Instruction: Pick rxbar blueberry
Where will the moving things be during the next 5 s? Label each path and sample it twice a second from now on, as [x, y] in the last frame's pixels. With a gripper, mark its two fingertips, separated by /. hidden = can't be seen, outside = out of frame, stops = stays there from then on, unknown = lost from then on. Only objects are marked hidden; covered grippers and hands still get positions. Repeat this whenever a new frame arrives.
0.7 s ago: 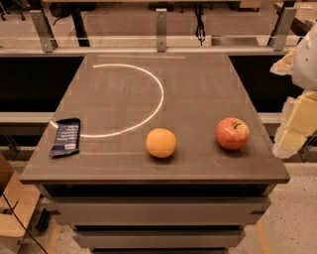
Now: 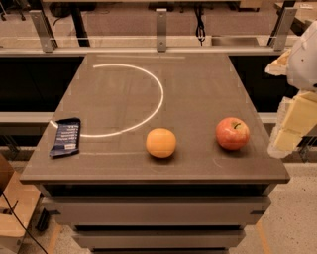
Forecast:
robot gripper: [275, 154]/[266, 70] [241, 157]/[226, 76] [221, 156]/[205, 76] [208, 154]/[193, 74] [193, 151]/[178, 72] [178, 149]/[163, 71] [158, 148]/[144, 71] [136, 148]/[122, 73] [117, 149]/[103, 77] [96, 153]/[83, 83] [74, 156]/[63, 91]

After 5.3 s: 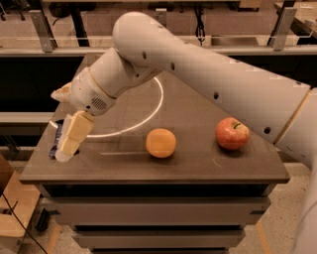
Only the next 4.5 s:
dark blue snack bar: [66, 138] [66, 138] [66, 138] [66, 138] [66, 138] [66, 136] [65, 134] [65, 128] [63, 116] [68, 93]
robot gripper: [61, 158]/[52, 96] [53, 159]/[48, 101] [54, 160]/[53, 105] [60, 160]/[62, 108] [66, 161]/[71, 111] [65, 154]/[70, 114] [64, 148]/[69, 116] [64, 139]/[68, 113] [62, 127]/[65, 100] [68, 104]/[70, 75]

